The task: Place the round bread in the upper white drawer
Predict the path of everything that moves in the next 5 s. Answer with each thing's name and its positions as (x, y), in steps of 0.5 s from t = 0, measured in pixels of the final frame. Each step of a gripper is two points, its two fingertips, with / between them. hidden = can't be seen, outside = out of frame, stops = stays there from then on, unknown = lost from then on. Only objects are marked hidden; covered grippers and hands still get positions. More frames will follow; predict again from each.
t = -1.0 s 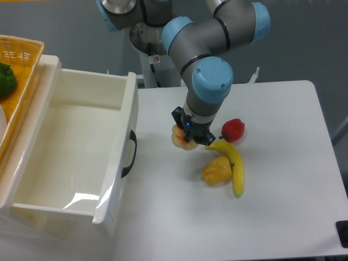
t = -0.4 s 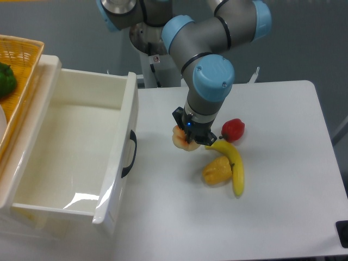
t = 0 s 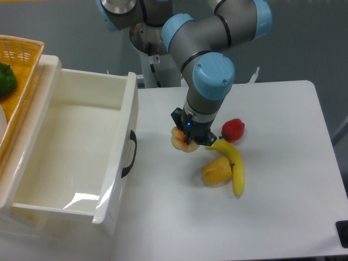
round bread roll: (185, 139) (174, 137) (163, 133) (143, 120) (120, 114) (99, 114) (86, 118) (94, 130) (73, 158) (53, 150) (50, 152)
gripper: (186, 141)/(184, 140) (174, 141)/(172, 140) (167, 137)/(164, 135) (148, 123)/(145, 122) (123, 113)/(120, 111) (97, 115)/(94, 113) (83, 121)/(77, 118) (83, 126)/(69, 117) (92, 128)/(61, 110) (93, 127)/(59, 107) (116, 129)/(82, 111)

